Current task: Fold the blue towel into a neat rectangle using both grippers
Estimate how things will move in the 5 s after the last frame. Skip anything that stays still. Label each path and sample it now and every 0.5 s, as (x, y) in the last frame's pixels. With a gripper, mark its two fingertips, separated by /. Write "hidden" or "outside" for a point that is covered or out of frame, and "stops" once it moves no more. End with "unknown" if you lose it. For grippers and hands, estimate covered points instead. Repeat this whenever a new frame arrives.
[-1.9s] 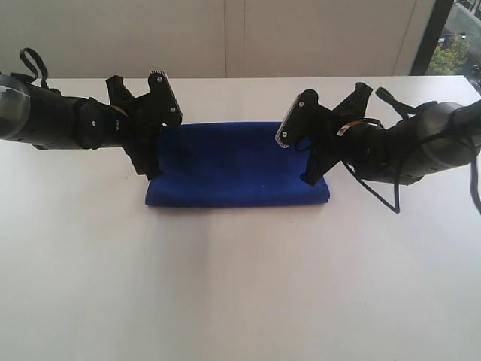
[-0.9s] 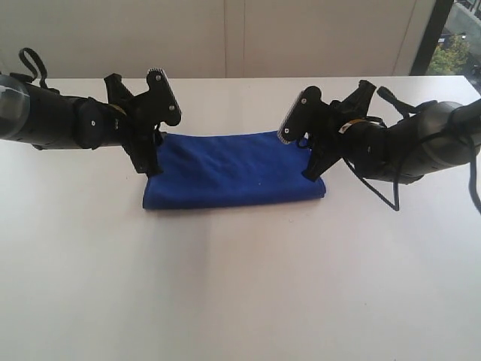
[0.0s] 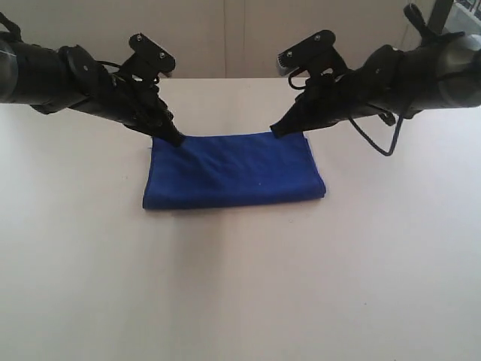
robot's left gripper: (171, 119)/(173, 120) (171, 148)/(173, 148) (168, 176)/(169, 177) (162, 180)/(164, 181) (162, 157)/(164, 158) (132, 151)/(134, 151) (137, 172)/(139, 173) (140, 165)/(142, 165) (152, 159)/(154, 160) (151, 154)/(152, 154) (152, 152)/(154, 153)
robot's right gripper: (292, 112)/(292, 112) (244, 130)/(244, 130) (237, 145)/(237, 145) (239, 147)/(239, 147) (245, 117)/(245, 117) (299, 144)/(299, 144) (324, 162)/(324, 162) (317, 177)/(317, 177) (319, 181)/(319, 181) (320, 185)/(320, 185) (313, 187)/(313, 187)

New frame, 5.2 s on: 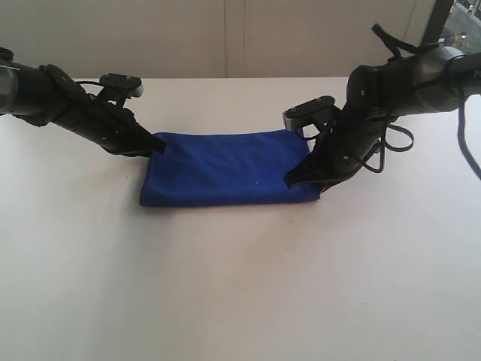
robot's left gripper: (152, 152)/(154, 153) (133, 132)/(135, 132) (96, 132)/(98, 132) (51, 151)/(54, 151) (17, 213)/(21, 213) (15, 226)/(19, 227) stops
robot's right gripper: (314, 187)/(314, 187) (341, 147)/(341, 147) (394, 135)/(394, 135) (451, 150)/(451, 150) outside outside outside outside outside outside outside

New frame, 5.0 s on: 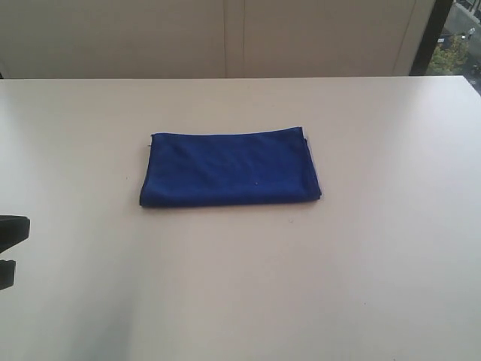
robot's left gripper: (15, 226)/(19, 227) (15, 226)/(19, 227) (15, 226)/(19, 227) (15, 226)/(19, 227) (15, 226)/(18, 227) outside outside outside outside outside outside

